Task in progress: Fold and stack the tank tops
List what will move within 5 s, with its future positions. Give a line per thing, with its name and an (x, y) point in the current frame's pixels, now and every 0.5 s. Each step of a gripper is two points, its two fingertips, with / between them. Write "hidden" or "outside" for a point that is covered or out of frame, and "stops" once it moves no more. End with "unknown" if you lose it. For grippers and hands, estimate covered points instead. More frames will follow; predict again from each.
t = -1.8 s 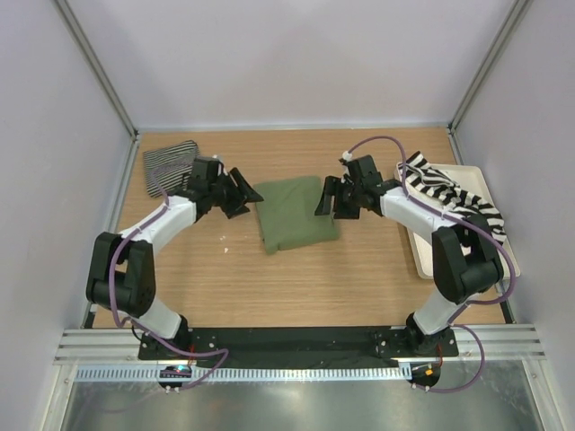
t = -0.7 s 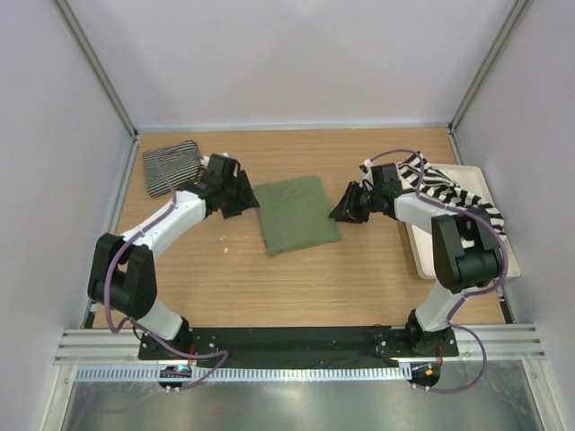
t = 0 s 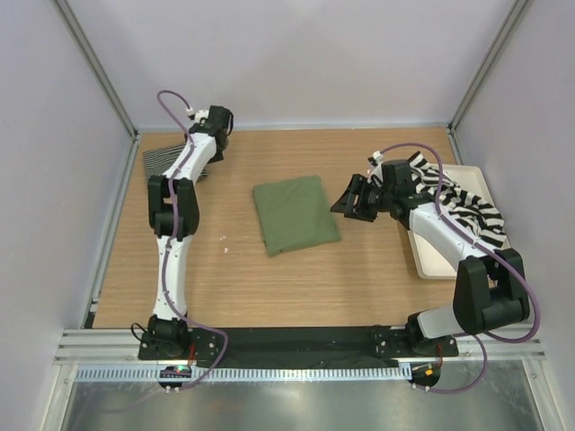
folded thin-striped tank top: (173, 168) (174, 171) (198, 230) (203, 238) (203, 238) (210, 243) (232, 259) (237, 263) (236, 263) (233, 257) (226, 238)
robot's left gripper: (194, 164)/(208, 161) (199, 186)/(199, 186) (217, 246)/(224, 245) (209, 250)/(229, 239) (180, 245)/(195, 227) (180, 243)/(196, 227) (187, 248)/(204, 233) (199, 271)/(214, 255) (202, 274)/(211, 263) (211, 262)/(211, 261) (202, 235)/(203, 234)
robot's right gripper: (332, 209)/(345, 214) (328, 213)/(340, 218) (304, 234)/(318, 236) (279, 244)/(294, 247) (227, 243)/(245, 247) (227, 243)/(230, 244) (259, 261)/(259, 261) (260, 266)/(277, 266) (256, 265)/(267, 265) (253, 261)/(254, 261) (248, 239)/(248, 239)

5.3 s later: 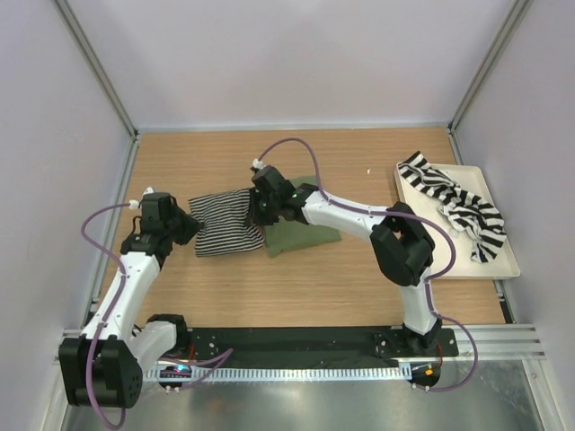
folded thin-striped tank top: (226, 223) (248, 198) (288, 199) (294, 207) (300, 214) (303, 217) (302, 216) (298, 211) stops
robot's left gripper: (201, 224)/(202, 224) (222, 202)/(223, 202) (262, 201)/(263, 201) (278, 211)/(279, 210) (266, 226)/(285, 214) (268, 215)/(285, 204) (274, 212)/(278, 210) (273, 204)/(273, 204) (267, 194)/(267, 194) (261, 208)/(269, 205) (262, 198)/(270, 195)
robot's right gripper: (248, 224)/(248, 224) (268, 200)/(269, 200) (308, 198)/(309, 199) (322, 211)/(323, 211) (322, 211)/(337, 217) (316, 196)/(330, 203) (317, 200)/(321, 203) (315, 198)/(315, 198) (312, 190)/(312, 190) (309, 197)/(319, 202) (316, 182)/(324, 184)

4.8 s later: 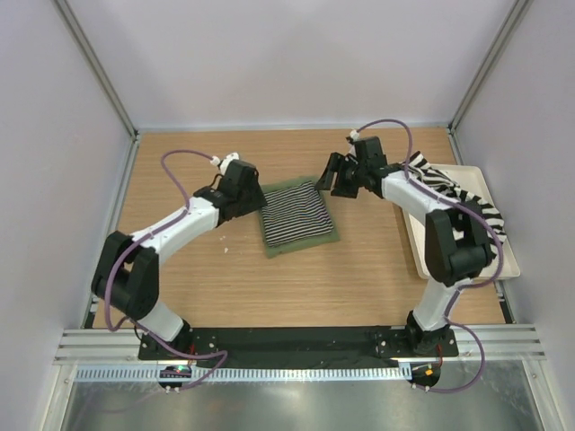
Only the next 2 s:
robot's left gripper: (251, 206)/(264, 200) (276, 219)/(281, 216) (262, 228)/(276, 225) (211, 239)/(241, 234) (199, 244)/(228, 239)
robot's right gripper: (315, 188)/(331, 193) (311, 213)/(312, 214) (315, 218)/(327, 222) (365, 216)/(388, 221) (371, 239)/(392, 246)

